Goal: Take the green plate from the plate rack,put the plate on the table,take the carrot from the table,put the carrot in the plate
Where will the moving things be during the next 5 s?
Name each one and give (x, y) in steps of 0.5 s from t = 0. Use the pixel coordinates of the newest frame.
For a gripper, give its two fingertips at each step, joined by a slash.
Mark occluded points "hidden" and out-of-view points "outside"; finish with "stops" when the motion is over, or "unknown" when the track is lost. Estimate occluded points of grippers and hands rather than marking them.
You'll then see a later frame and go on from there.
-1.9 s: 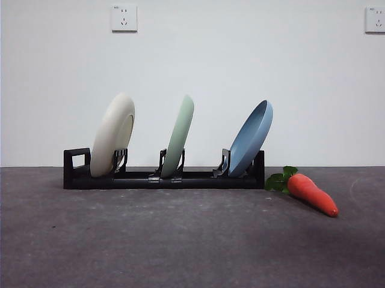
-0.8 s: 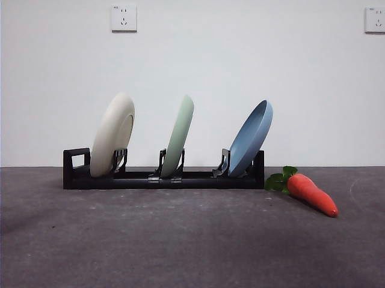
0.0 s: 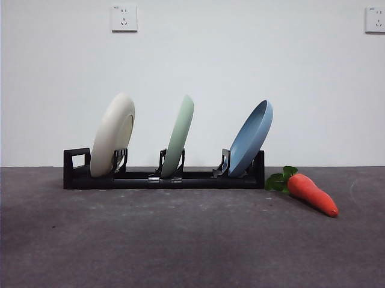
green plate: (178, 136) (178, 136) (178, 136) (178, 136) (178, 136) (178, 136) (179, 134) (190, 83) (171, 47) (154, 85) (179, 186)
left gripper: outside outside outside (151, 37)/(188, 18) (170, 99)/(205, 92) (179, 111)/(198, 111) (188, 112)/(196, 113) (195, 55)/(201, 54) outside (170, 112)/(168, 102) (178, 200)/(177, 187)

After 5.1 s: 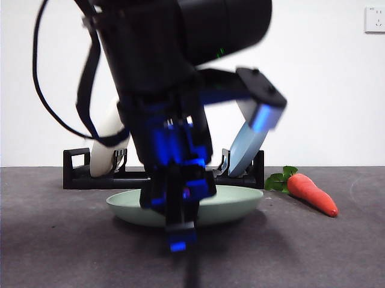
orange carrot with green leaves: (303, 191) (303, 191) (303, 191) (303, 191) (297, 189) (237, 161) (191, 178) (177, 194) stops
left gripper: (180, 223)/(179, 210) (194, 231)/(186, 207) outside outside outside outside outside outside outside outside outside
right gripper: outside outside (302, 108)/(351, 129) (288, 163)/(337, 173) (286, 190)/(309, 187) (229, 164)/(250, 160) (185, 185)/(207, 179) (216, 165)/(240, 163) (327, 64)/(356, 76) outside outside

